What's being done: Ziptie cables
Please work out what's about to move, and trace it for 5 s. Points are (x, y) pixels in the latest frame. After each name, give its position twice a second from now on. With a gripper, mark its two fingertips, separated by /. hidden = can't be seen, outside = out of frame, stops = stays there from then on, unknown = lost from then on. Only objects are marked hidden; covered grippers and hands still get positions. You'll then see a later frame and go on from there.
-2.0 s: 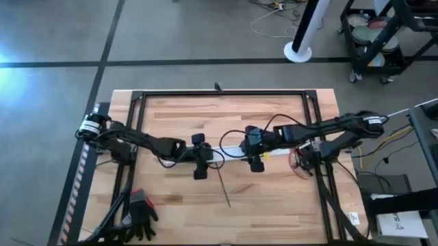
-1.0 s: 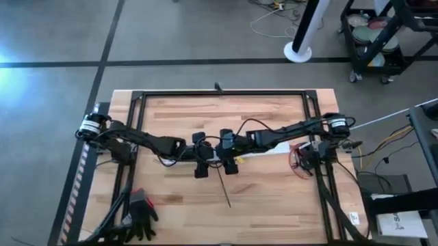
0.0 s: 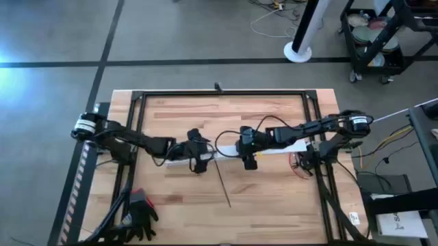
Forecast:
black zip tie: (222, 182) (222, 182) (222, 182) (214, 181) (203, 180) (208, 183) stops
left gripper: (209, 146)/(211, 161) (215, 150)/(217, 162) (210, 152)/(211, 161) (207, 151)/(208, 160) (204, 149)/(205, 159) (198, 147)/(200, 161) (201, 149)/(202, 162) (200, 150)/(201, 162) stops

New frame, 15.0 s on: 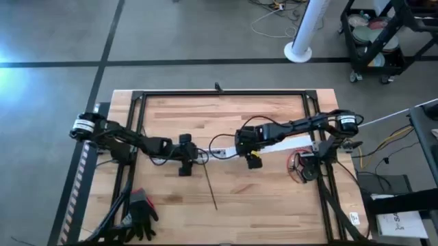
white duct cover: (268, 146) (266, 148) (265, 149) (265, 150) (265, 152) (265, 153) (263, 152) (262, 152) (262, 153) (263, 155) (264, 157)
left gripper: (192, 152)/(192, 161) (191, 152)/(192, 161) (191, 152)/(192, 161) (192, 152)/(192, 161) (192, 153)/(193, 162) (192, 153)/(193, 162) (192, 153)/(193, 162) (193, 153)/(193, 162) (193, 153)/(194, 162) (196, 151)/(198, 163) (199, 149)/(201, 165)
right gripper: (245, 144)/(247, 155) (243, 146)/(245, 156) (243, 146)/(244, 157) (242, 146)/(243, 157) (241, 148)/(242, 159) (241, 148)/(242, 159) (240, 148)/(241, 159) (239, 148)/(241, 159) (239, 149)/(240, 160) (238, 150)/(239, 161) (235, 152)/(235, 163)

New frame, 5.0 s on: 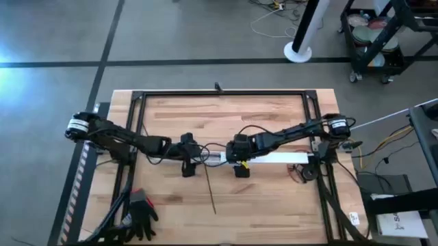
white duct cover: (264, 157) (260, 159) (261, 161) (261, 161) (260, 160) (255, 160) (250, 160) stops
left gripper: (199, 149)/(201, 165) (207, 153)/(207, 168) (209, 154)/(209, 167) (210, 155)/(210, 167) (210, 155)/(210, 167) (210, 155)/(210, 167) (206, 154)/(206, 167) (196, 149)/(195, 165) (195, 152)/(193, 167) (196, 156)/(195, 169) (196, 157)/(196, 168)
right gripper: (235, 152)/(235, 163) (223, 155)/(223, 168) (223, 154)/(223, 167) (223, 154)/(223, 166) (223, 154)/(223, 166) (216, 154)/(216, 165) (211, 153)/(211, 165) stops

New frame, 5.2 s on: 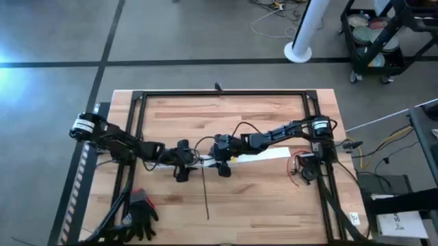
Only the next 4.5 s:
white duct cover: (248, 156) (247, 158) (244, 161) (245, 161) (244, 160) (240, 160) (238, 160) stops
right gripper: (209, 154)/(210, 166) (207, 155)/(208, 166) (204, 155)/(204, 166) (204, 154)/(204, 165) (203, 155)/(203, 166) (199, 155)/(200, 166) (198, 155)/(198, 166) stops

